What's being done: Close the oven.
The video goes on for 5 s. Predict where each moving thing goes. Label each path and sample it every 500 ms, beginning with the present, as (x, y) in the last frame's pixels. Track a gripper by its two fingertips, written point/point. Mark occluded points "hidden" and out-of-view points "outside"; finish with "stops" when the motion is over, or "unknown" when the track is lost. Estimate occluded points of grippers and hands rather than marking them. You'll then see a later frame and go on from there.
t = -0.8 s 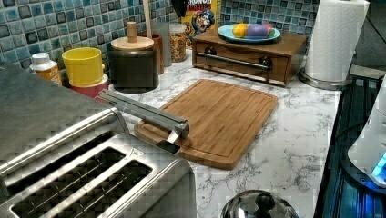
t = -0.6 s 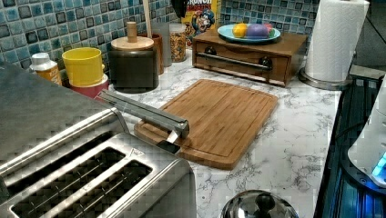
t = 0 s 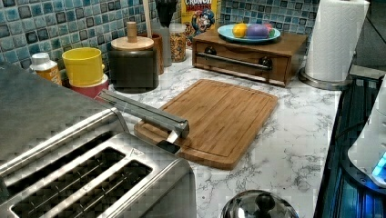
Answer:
glass oven door with gray handle: (133, 131) (133, 131) (133, 131) (133, 131) (133, 131) (133, 131) (133, 131) (133, 131) (130, 126) (126, 122) (116, 117)
black robot gripper: (163, 27)/(167, 28) (170, 56)/(174, 56) (168, 75)/(172, 76) (161, 93)/(165, 95) (153, 104)/(157, 106) (146, 112)/(150, 114) (145, 116)/(149, 117) (145, 115)/(149, 117) (140, 108)/(145, 110) (133, 99)/(139, 101) (117, 92)/(122, 94)

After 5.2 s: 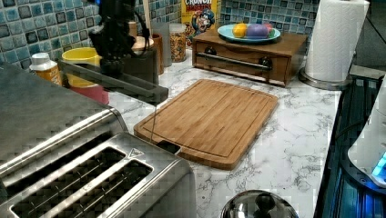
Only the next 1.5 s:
glass oven door with gray handle: (112, 116) (104, 115) (94, 115) (89, 115)
black robot gripper: (109, 89)/(115, 91) (98, 83)/(103, 85) (86, 82)/(92, 84) (77, 66)/(84, 67)

